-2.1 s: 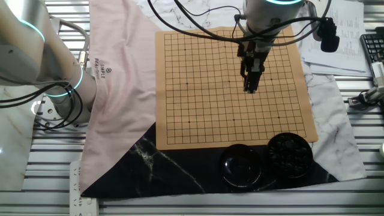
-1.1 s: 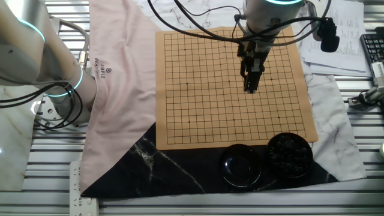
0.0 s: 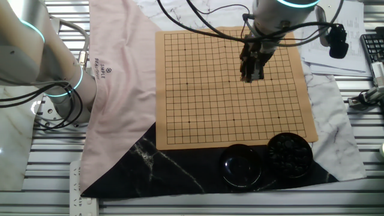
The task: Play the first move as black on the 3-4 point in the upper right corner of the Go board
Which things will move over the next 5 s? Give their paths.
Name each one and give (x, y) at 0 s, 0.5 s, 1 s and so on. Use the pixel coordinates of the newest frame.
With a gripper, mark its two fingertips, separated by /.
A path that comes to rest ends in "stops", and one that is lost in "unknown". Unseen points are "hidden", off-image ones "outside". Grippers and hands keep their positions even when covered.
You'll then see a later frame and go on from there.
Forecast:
gripper: (243, 71)/(243, 80) (244, 76)/(244, 76) (242, 83)/(242, 83) (252, 99)/(252, 99) (257, 108)/(257, 108) (263, 115)/(263, 115) (267, 127)/(267, 127) (268, 127)/(268, 127) (272, 126)/(272, 126) stops

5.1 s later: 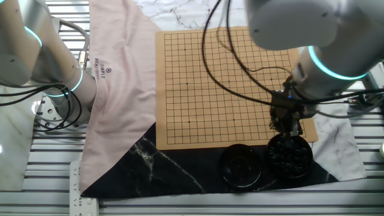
gripper: (272, 126)/(272, 126) (273, 126)/(273, 126) (273, 127)/(273, 127) (279, 136)/(279, 136) (290, 145)/(290, 145) (288, 147)/(288, 147) (286, 148)/(286, 148) (285, 149)/(285, 149) stops

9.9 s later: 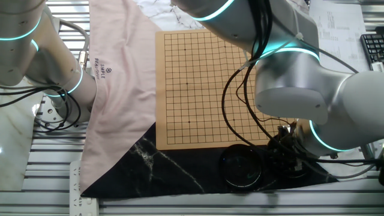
black Go stone: (287, 157) (287, 157) (287, 157) (287, 157) (287, 157) (287, 157) (287, 156) (288, 155) (289, 154) (292, 150) (293, 149)
gripper: (279, 151)/(280, 154) (280, 153)/(280, 153) (280, 148)/(282, 155) (279, 146)/(281, 153) (278, 147)/(280, 153) (279, 150)/(279, 150) (284, 148)/(284, 148) (289, 148)/(289, 148) (288, 144)/(290, 150) (291, 141)/(293, 148) (291, 141)/(293, 148)

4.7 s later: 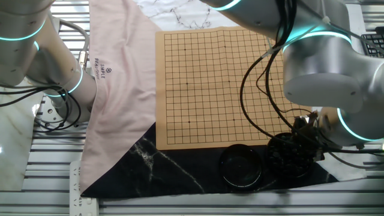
black Go stone: (293, 149) (292, 148) (292, 147) (291, 148) (291, 148) (293, 147) (296, 146) (298, 144) (300, 133) (302, 120) (303, 112)
gripper: (292, 141)/(294, 148) (291, 140)/(293, 146) (290, 139)/(292, 145) (289, 139)/(291, 146) (290, 140)/(291, 145) (293, 141)/(293, 142) (296, 141)/(296, 142) (298, 140)/(298, 142) (300, 131)/(300, 132) (303, 117)/(303, 118) (303, 110)/(303, 111)

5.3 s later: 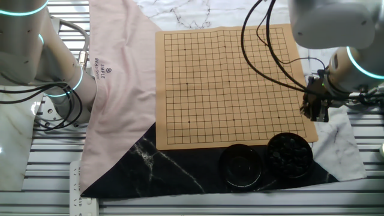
black Go stone: (303, 112) (303, 112) (304, 111) (299, 108) (298, 111) (295, 117) (291, 118) (289, 114) (288, 109) stops
gripper: (303, 110)/(303, 111) (303, 110)/(303, 111) (304, 110)/(304, 111) (300, 107)/(300, 108) (300, 109)/(300, 110) (296, 117)/(296, 119) (291, 118)/(291, 119) (289, 113)/(289, 114) (288, 107)/(288, 108) stops

